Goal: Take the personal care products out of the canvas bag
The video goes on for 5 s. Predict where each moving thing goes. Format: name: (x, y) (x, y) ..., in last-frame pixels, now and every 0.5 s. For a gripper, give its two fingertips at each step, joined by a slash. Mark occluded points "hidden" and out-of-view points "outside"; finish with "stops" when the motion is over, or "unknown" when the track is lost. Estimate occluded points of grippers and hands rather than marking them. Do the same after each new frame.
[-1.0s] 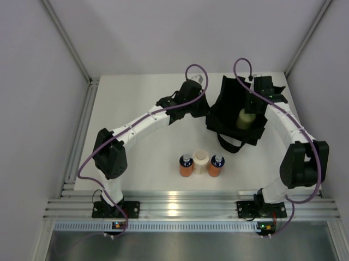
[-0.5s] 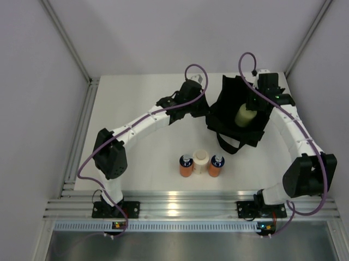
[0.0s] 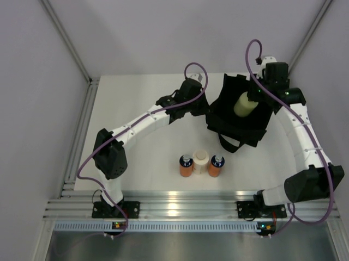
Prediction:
pale green pump bottle: (246, 104) (255, 98) (254, 101) (246, 109) (234, 118) (211, 135) (189, 149) (174, 156) (166, 168) (165, 172) (164, 171)
robot's left gripper: (212, 110)/(212, 110) (211, 110)/(211, 110) (211, 109)/(211, 109) (211, 108)/(211, 108) (210, 108)/(210, 108) (210, 106)/(210, 106) (210, 106)/(210, 106) (210, 106)/(210, 106) (210, 106)/(210, 106) (206, 104)/(217, 103) (200, 93)/(218, 91)
robot's right gripper: (249, 94)/(254, 94) (259, 85)/(265, 84) (260, 83)/(266, 82) (249, 91)/(254, 88) (234, 100)/(238, 96) (204, 125)/(206, 119) (181, 135)/(183, 129) (165, 146)/(167, 140) (158, 160)/(159, 154) (156, 164)/(157, 158) (155, 162)/(155, 157)

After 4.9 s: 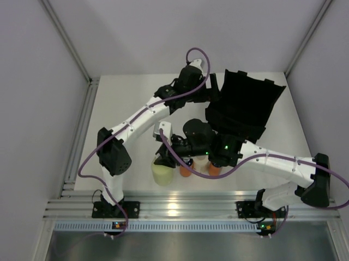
robot's left gripper: (202, 96)/(221, 94) (156, 79)/(172, 71) (129, 90)/(146, 80) (123, 105)/(140, 95) (124, 107)/(141, 98) (110, 110)/(129, 101) (85, 113)/(107, 101) (76, 130)/(99, 119) (80, 135)/(103, 125) (84, 138)/(106, 128) (86, 133)/(108, 123)
robot's right gripper: (154, 162)/(155, 156) (156, 163)/(158, 157) (154, 159)/(155, 154) (154, 158)/(157, 153) (149, 159)/(157, 145) (188, 99)/(205, 90) (265, 106)/(290, 107) (292, 137)/(321, 144) (295, 147)/(323, 154) (291, 143)/(320, 150) (286, 137)/(314, 144)

